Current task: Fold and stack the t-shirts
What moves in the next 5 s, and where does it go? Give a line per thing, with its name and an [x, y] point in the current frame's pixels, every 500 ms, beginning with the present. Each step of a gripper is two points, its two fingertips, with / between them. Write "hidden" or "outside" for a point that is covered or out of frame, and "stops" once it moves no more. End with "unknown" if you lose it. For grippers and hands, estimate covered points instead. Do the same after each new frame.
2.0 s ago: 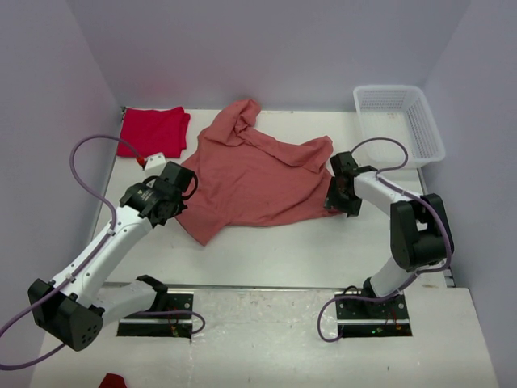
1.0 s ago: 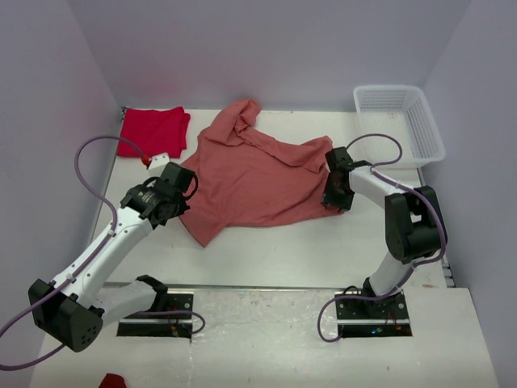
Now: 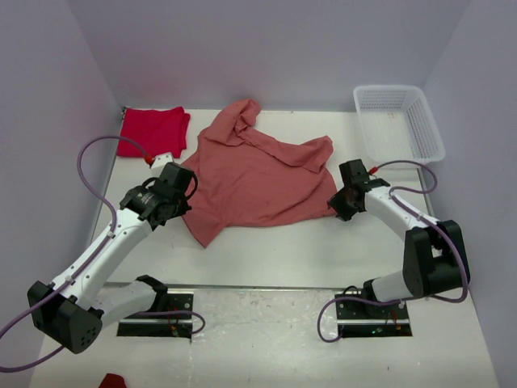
robot's right gripper: [330, 208]/[336, 215] [325, 209]/[330, 216] [324, 210]/[326, 213] [323, 211]/[323, 211] [312, 187]/[312, 187] [307, 180]/[323, 186] [324, 179]/[335, 184] [319, 183]/[328, 187] [318, 186]/[325, 189] [320, 187]/[321, 188] [324, 184]/[324, 184]

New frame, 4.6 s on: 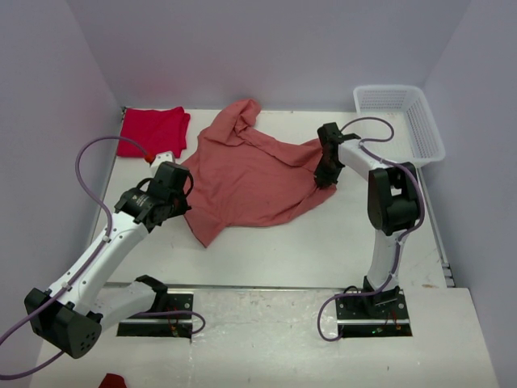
salmon pink t-shirt: [250, 175] [249, 169] [249, 164] [249, 159] [200, 216] [239, 227] [258, 180] [203, 217] [244, 205] [270, 180] [270, 166]
robot's left gripper: [180, 206]/[180, 206] [181, 206]/[181, 206] [168, 165]/[168, 165] [105, 95]/[105, 95] outside [95, 37]/[95, 37] [78, 71]/[78, 71] [2, 121]/[2, 121] [211, 35]/[211, 35] [203, 92]/[203, 92] [207, 97]/[207, 97]
robot's right gripper: [320, 187]/[321, 187] [325, 183]/[325, 183] [352, 145]/[352, 145] [396, 96]/[396, 96] [449, 167]/[449, 167] [434, 137]/[434, 137] [449, 147]/[449, 147] [490, 185]/[490, 185] [363, 76]/[363, 76] [338, 103]/[338, 103] [337, 104]/[337, 104]

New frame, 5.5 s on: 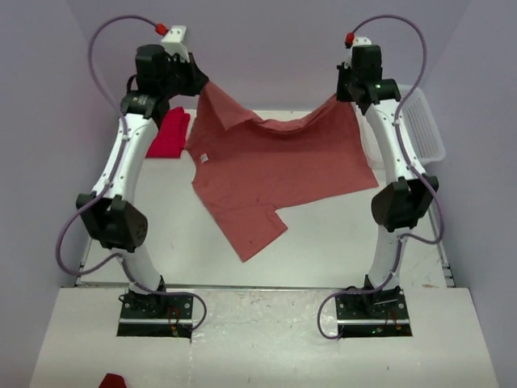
salmon pink t-shirt: [271, 163] [282, 180] [276, 180] [247, 123] [258, 78] [257, 161] [264, 177] [265, 178] stops
robot's left gripper: [208, 78]/[208, 78] [123, 70]/[123, 70] [168, 6]/[168, 6] [154, 14]/[154, 14] outside [199, 192]/[199, 192] [176, 201]/[176, 201] [181, 197]/[181, 197] [187, 178]/[187, 178] [191, 174]/[191, 174] [185, 168]/[185, 168]
robot's right gripper: [341, 92]/[341, 92] [449, 94]/[449, 94] [389, 52]/[389, 52] [347, 37]/[347, 37] [366, 43]/[366, 43] [339, 179]/[339, 179] [353, 220]/[353, 220] [353, 221]/[353, 221] [354, 226]/[354, 226] [355, 243]/[355, 243] [363, 238]/[363, 238]

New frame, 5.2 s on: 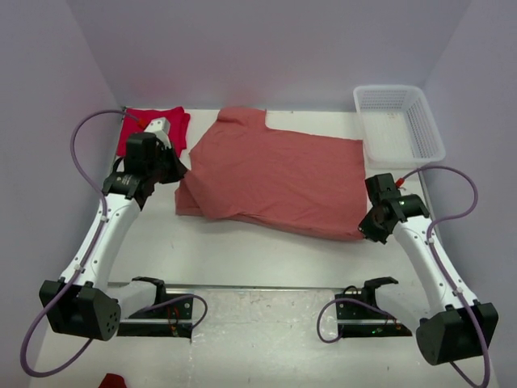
robot's left gripper: [186, 169]/[186, 169] [188, 168]/[188, 168] [193, 157]/[193, 157] [197, 150]/[197, 150] [200, 149]/[200, 149] [202, 150]/[202, 150] [204, 152]/[204, 152] [198, 153]/[214, 150] [185, 104]/[210, 101] [219, 193]/[222, 193] [223, 203]/[235, 204]
robot's right gripper: [367, 236]/[367, 236] [371, 231]/[371, 231] [371, 222]/[371, 222] [371, 216]/[371, 216] [368, 207]/[368, 207] [365, 203]/[365, 203] [362, 201]/[362, 201] [354, 195]/[368, 203] [349, 153]/[373, 163] [350, 188]/[353, 189] [347, 191]/[356, 194]

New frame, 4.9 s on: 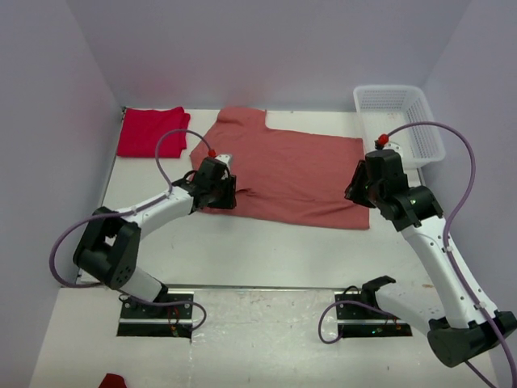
robot's left gripper: [224, 203]/[235, 204] [225, 190]/[237, 191] [225, 192]/[234, 193] [228, 191]/[230, 191] [231, 180]/[233, 180] [246, 158]/[252, 159] [218, 179]/[225, 179] [220, 194]/[229, 195] [224, 198]/[232, 199] [225, 194]/[232, 194] [229, 192]/[229, 192]
robot's right gripper: [347, 190]/[356, 192] [346, 194]/[355, 196] [347, 193]/[356, 196] [345, 195]/[355, 197] [343, 195]/[352, 198] stops

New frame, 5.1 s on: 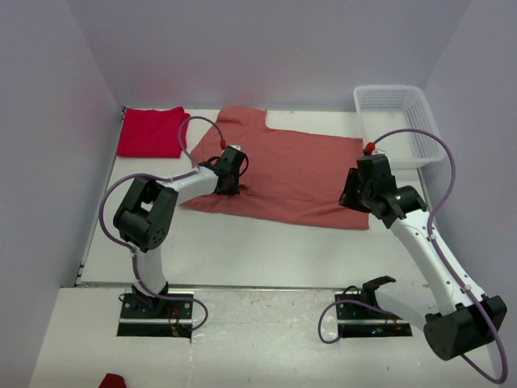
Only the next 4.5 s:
salmon pink t-shirt: [271, 171] [271, 171] [271, 171] [271, 171] [271, 171] [271, 171] [271, 171] [270, 172] [261, 180] [258, 193]
robot's left gripper: [229, 192]/[229, 192] [231, 186]/[231, 186] [237, 162]/[258, 167] [218, 147]/[238, 147] [233, 189]/[233, 189] [220, 182]/[220, 182] [218, 194]/[218, 194] [213, 199]/[213, 199] [203, 217]/[203, 217] [198, 228]/[198, 228]
robot's right gripper: [341, 199]/[351, 201] [340, 199]/[350, 202] [337, 200]/[347, 202] [337, 202]/[340, 203] [321, 201]/[321, 201] [308, 202]/[308, 202] [288, 207]/[288, 207] [285, 211]/[285, 211] [280, 219]/[280, 219] [273, 238]/[273, 238]

